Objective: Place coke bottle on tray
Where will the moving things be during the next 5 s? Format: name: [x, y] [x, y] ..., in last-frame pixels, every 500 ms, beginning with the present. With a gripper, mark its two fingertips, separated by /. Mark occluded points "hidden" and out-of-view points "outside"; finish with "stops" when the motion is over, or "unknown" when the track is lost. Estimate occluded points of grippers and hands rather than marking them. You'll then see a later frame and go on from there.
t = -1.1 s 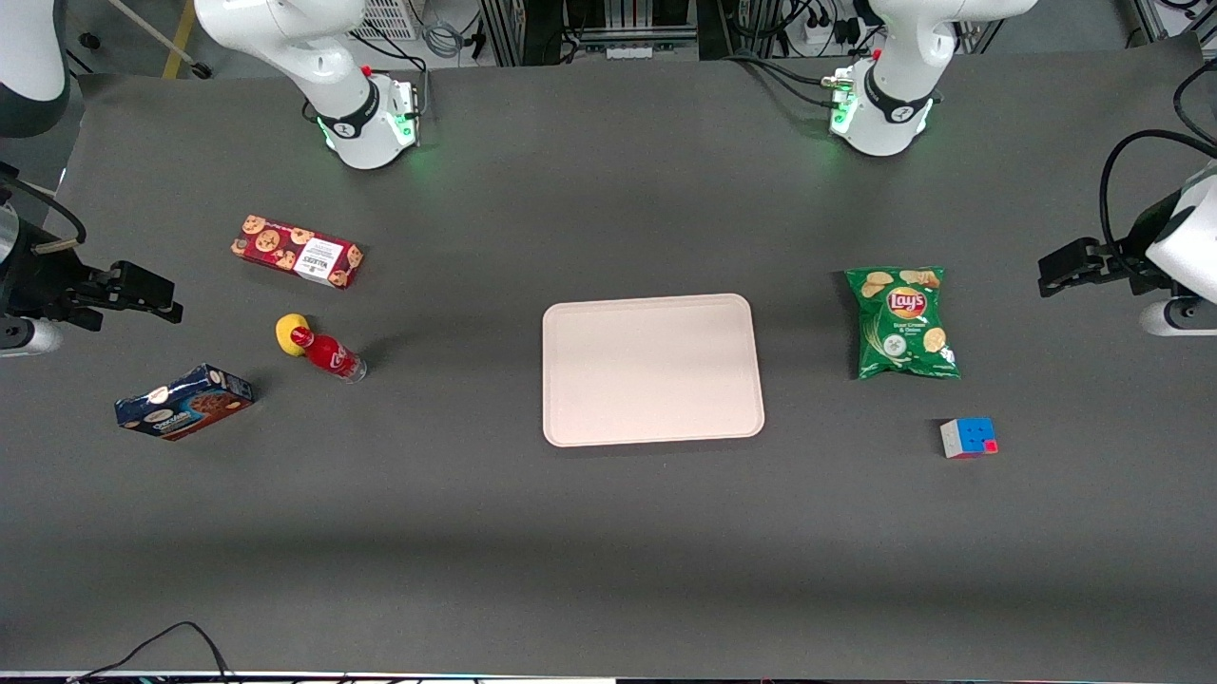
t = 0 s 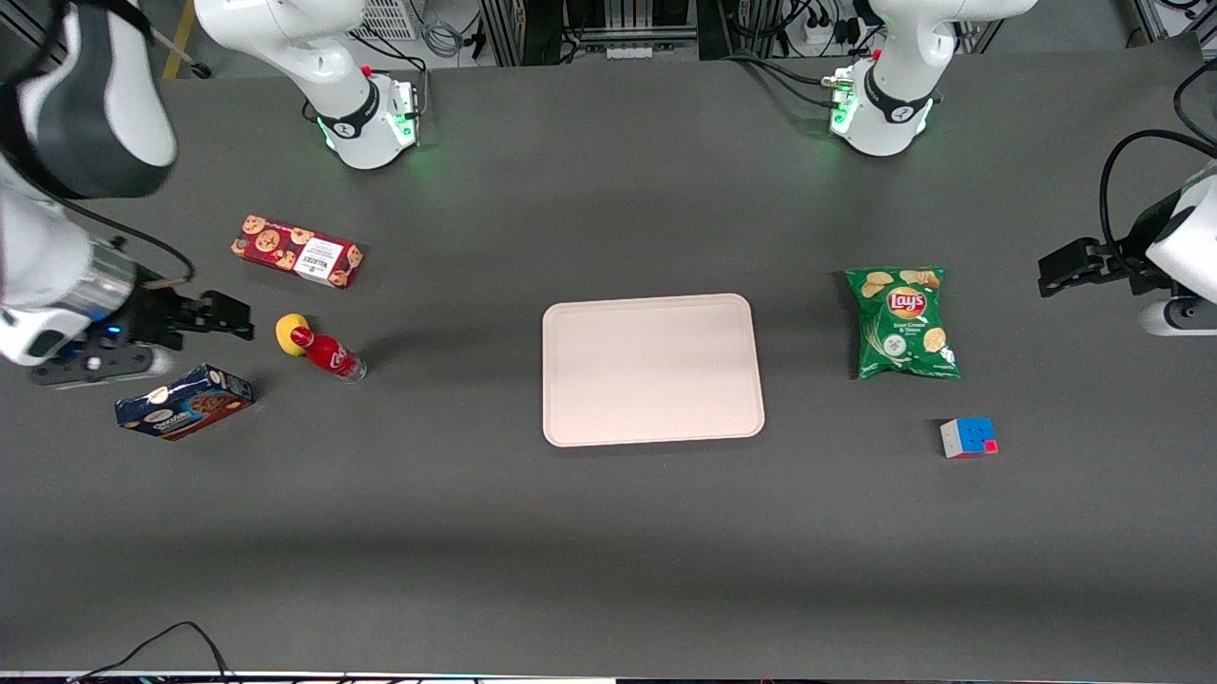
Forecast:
red coke bottle: [331, 355] [331, 355] [331, 355] [331, 355] [331, 355] [330, 357] [308, 345] [311, 305] [412, 290] [542, 328] [571, 363]
gripper: [191, 345]/[254, 335] [269, 339]/[325, 329] [284, 339]/[337, 329] [280, 340]/[332, 330] [285, 343]/[328, 335] [300, 343]/[318, 339] [274, 333]/[293, 329] [242, 282]/[265, 277] [395, 240]/[419, 239] [520, 313]/[542, 315] [554, 349]/[573, 352]

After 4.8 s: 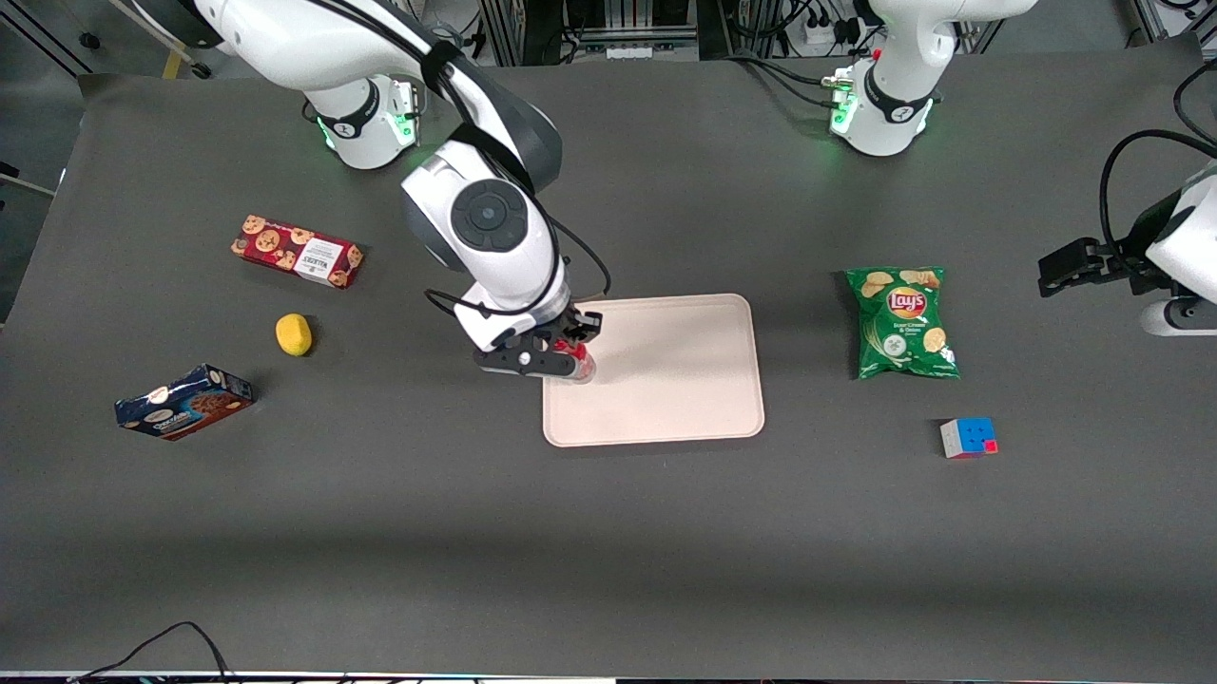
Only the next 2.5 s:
gripper: [554, 340]/[574, 342] [550, 357]/[569, 359] [553, 357]/[571, 360] [542, 355]/[583, 362] [491, 368]/[553, 372] [257, 369]/[327, 364]

